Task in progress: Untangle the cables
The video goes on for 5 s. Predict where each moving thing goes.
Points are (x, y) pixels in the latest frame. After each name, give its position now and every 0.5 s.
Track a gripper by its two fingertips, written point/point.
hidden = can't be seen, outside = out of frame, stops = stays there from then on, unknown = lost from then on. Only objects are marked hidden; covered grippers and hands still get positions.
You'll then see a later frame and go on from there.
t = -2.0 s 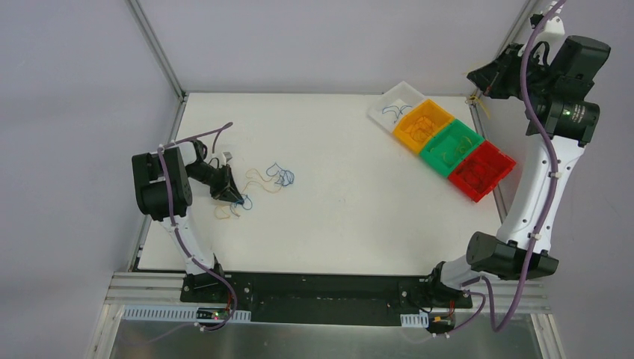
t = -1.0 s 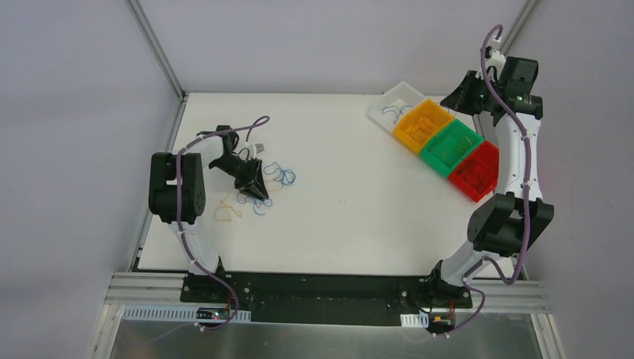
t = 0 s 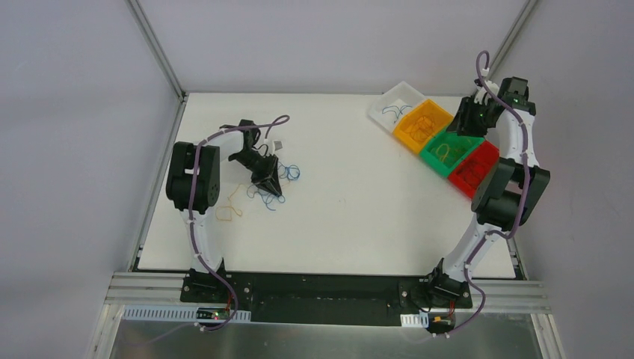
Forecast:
long yellow cable: (241, 199) (263, 207) (278, 207) (276, 210) (277, 204) (278, 186) (278, 129) (291, 132) (296, 133) (298, 128) (343, 91)
blue cable: (266, 197) (314, 198) (315, 203) stops
blue cable: (287, 172) (291, 170) (296, 166) (295, 166) (296, 165) (299, 163) (282, 179) (295, 186) stops
robot's left gripper: (280, 195)/(282, 194) (325, 194)/(328, 193) (279, 196)/(286, 191) (241, 198)/(248, 191) (239, 203)/(246, 195) (242, 184)/(249, 177) (269, 158)/(275, 153) (288, 185)/(295, 179) (268, 175)/(277, 169) (299, 178)/(305, 175) (293, 185)/(293, 185)
robot's right gripper: (448, 131)/(457, 133) (415, 135)/(431, 136) (344, 182)/(357, 180) (272, 202)/(287, 190) (270, 222)/(278, 213) (266, 182)/(266, 182) (274, 106)/(274, 106) (288, 105)/(288, 105) (295, 113)/(295, 113) (294, 107)/(294, 107) (342, 46)/(342, 46)

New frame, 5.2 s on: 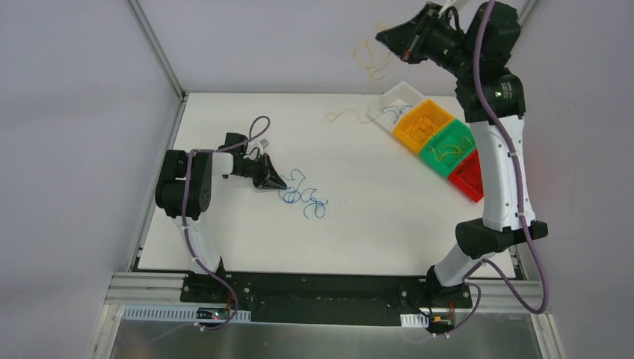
long yellow cable: (367, 73) (442, 73) (456, 120) (455, 136) (454, 142) (451, 147) stops
blue cable: (315, 203) (315, 203) (315, 203) (315, 203) (315, 203) (316, 204) (319, 206) (318, 206) (320, 205) (350, 150) (384, 93)
blue cable: (291, 188) (287, 188) (286, 189) (284, 189) (284, 189) (287, 191) (297, 201) (288, 198) stops
robot's right gripper: (379, 35)/(379, 35) (464, 36)/(464, 36) (476, 71)/(476, 71) (483, 87)/(483, 87) (469, 122)/(469, 122) (447, 131)/(466, 135) (363, 170)/(379, 161) (317, 207)/(329, 192) (315, 202)/(319, 195) (359, 134)/(359, 134) (385, 73)/(385, 73)

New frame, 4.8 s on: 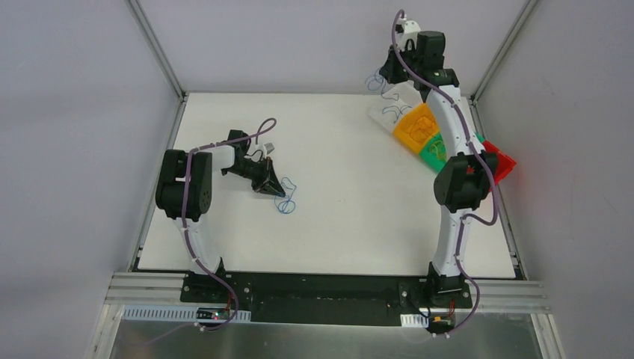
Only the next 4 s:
blue cable: (379, 85) (390, 105) (393, 106) (393, 106) (393, 106) hidden (391, 106) stops
blue cable: (286, 197) (286, 195) (310, 183) (324, 188) (325, 188) (345, 157) (384, 101) (400, 97) (401, 103)
robot's left gripper: (285, 193)/(285, 193) (287, 188)/(288, 188) (314, 174)/(314, 174) (328, 178)/(328, 177) (327, 176)/(328, 175) (317, 180)/(323, 176) (300, 176)/(308, 170) (294, 181)/(303, 176) (263, 166)/(283, 160)
robot's right gripper: (380, 73)/(380, 73) (385, 86)/(398, 84) (339, 147)/(353, 141) (319, 167)/(325, 163) (326, 165)/(326, 165) (352, 133)/(352, 133) (401, 55)/(401, 55) (402, 77)/(410, 76) (411, 85)/(437, 83)

